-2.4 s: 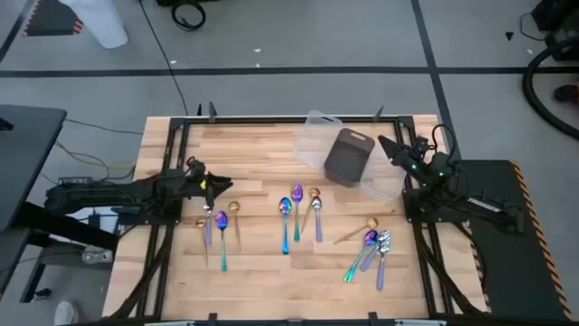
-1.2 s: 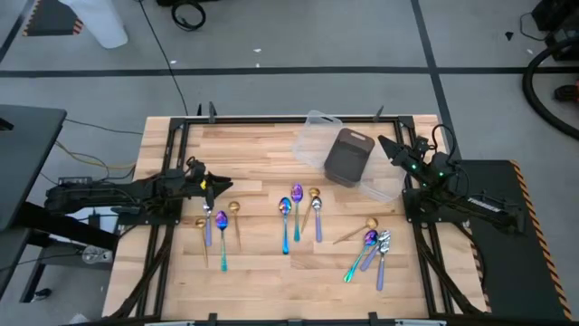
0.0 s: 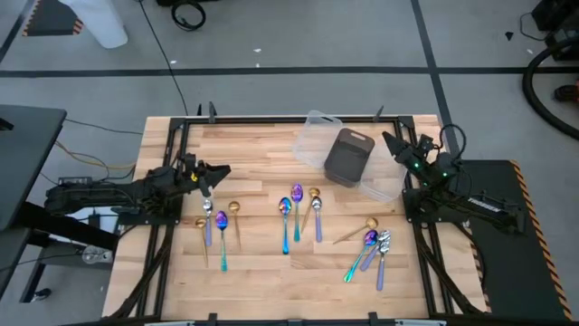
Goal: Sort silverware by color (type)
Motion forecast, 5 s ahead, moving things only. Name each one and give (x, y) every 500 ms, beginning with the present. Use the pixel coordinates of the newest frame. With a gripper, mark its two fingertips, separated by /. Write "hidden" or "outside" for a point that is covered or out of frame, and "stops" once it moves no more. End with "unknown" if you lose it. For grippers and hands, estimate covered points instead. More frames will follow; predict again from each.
silver spoon with lavender handle: (318, 218) (318, 218) (318, 218) (318, 218) (318, 218) (318, 218) (318, 218) (322, 220) (325, 219) (329, 209) (329, 209)
robot's left gripper: (231, 168)/(232, 171) (225, 166)/(224, 172) (234, 156)/(236, 163) (249, 167)/(251, 173) (246, 141)/(250, 147) (241, 144)/(246, 150) (243, 149)/(247, 155) stops
robot's right gripper: (383, 132)/(383, 132) (382, 135)/(382, 132) (351, 159)/(353, 154) (341, 184)/(344, 178) (317, 198)/(321, 191) (307, 208)/(312, 201) (318, 224)/(324, 218) (323, 228)/(327, 224) (325, 223)/(326, 222) (324, 213)/(325, 212) (321, 210)/(324, 205)

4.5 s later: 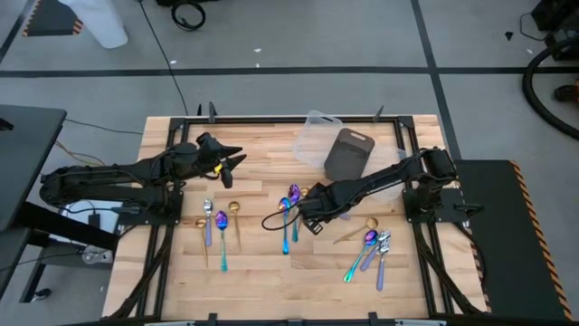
silver spoon with lavender handle: (329, 209) (329, 209) (329, 209) (328, 212) (329, 207) (333, 195) (343, 182) (358, 174) (377, 169) (388, 169) (387, 170)
robot's right gripper: (324, 213)/(325, 212) (321, 210)/(324, 205) (320, 212)/(323, 206) (322, 212)/(322, 211) (322, 207)/(322, 207) (324, 195)/(324, 195) (325, 181)/(325, 181) (346, 166)/(346, 166) (372, 161)/(372, 161) (385, 163)/(385, 163) (383, 163)/(383, 163)

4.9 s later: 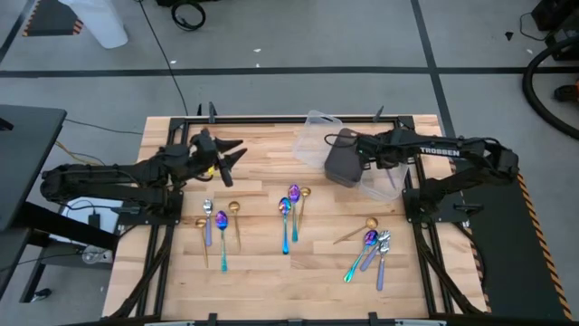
robot's right gripper: (384, 163)/(384, 163) (384, 167)/(384, 167) (383, 172)/(384, 172) (381, 172)/(385, 172) (380, 166)/(384, 166) (373, 163)/(377, 162) (364, 177)/(367, 176) (361, 192)/(365, 191) (361, 215)/(365, 214) (367, 250)/(371, 249) (380, 273)/(384, 272)

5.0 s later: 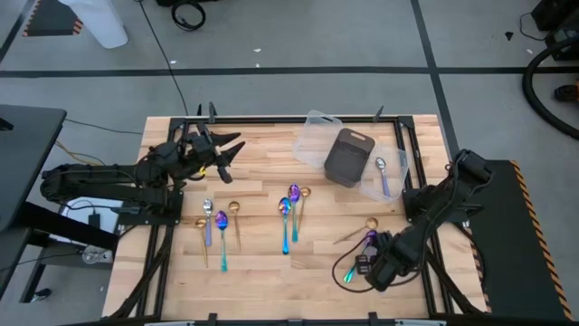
robot's right gripper: (380, 273)/(384, 272) (381, 275)/(387, 275) (380, 271)/(389, 270) (380, 270)/(385, 270) (381, 267)/(384, 267) (382, 264)/(382, 264) (385, 260)/(390, 260) (383, 261)/(390, 261) (382, 260)/(383, 260) (384, 256)/(385, 256) (382, 253)/(383, 253)

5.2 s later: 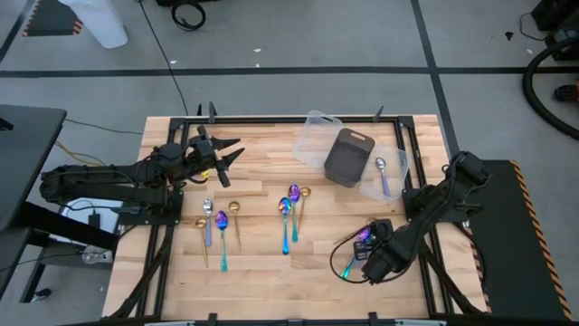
robot's left gripper: (241, 139)/(245, 148) (241, 139)/(245, 148) (243, 146)/(246, 154) (245, 167)/(248, 175) (246, 171)/(248, 179) (245, 167)/(248, 176) (242, 183)/(244, 190) (239, 198)/(242, 203) (261, 208)/(265, 213) (284, 217)/(289, 223) (283, 220)/(289, 225)
robot's right gripper: (379, 249)/(379, 249) (380, 218)/(380, 218) (384, 186)/(384, 186) (388, 160)/(388, 160) (386, 162)/(386, 161) (380, 169)/(381, 169) (372, 165)/(376, 164) (361, 141)/(365, 139) (344, 158)/(347, 154) (345, 170)/(348, 166) (349, 174)/(352, 170)

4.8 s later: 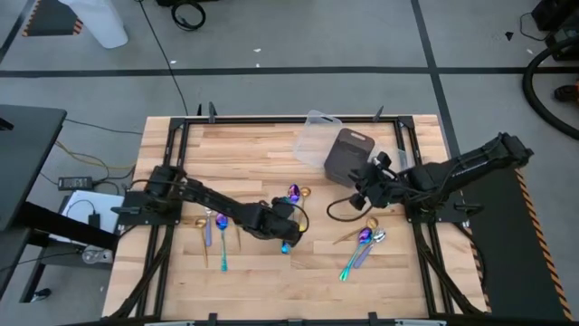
iridescent blue spoon: (285, 224) (280, 223) (274, 222) (275, 214) (279, 201) (294, 171) (304, 147) (313, 124) (314, 125) stops
robot's left gripper: (285, 220)/(291, 225) (274, 217)/(281, 222) (270, 220)/(277, 224) (269, 222)/(273, 225) (273, 202)/(274, 203) (293, 171)/(294, 172) (308, 141)/(309, 142) (312, 127)/(313, 129) (319, 123)/(320, 124) (317, 123)/(318, 124) (318, 129)/(319, 130)

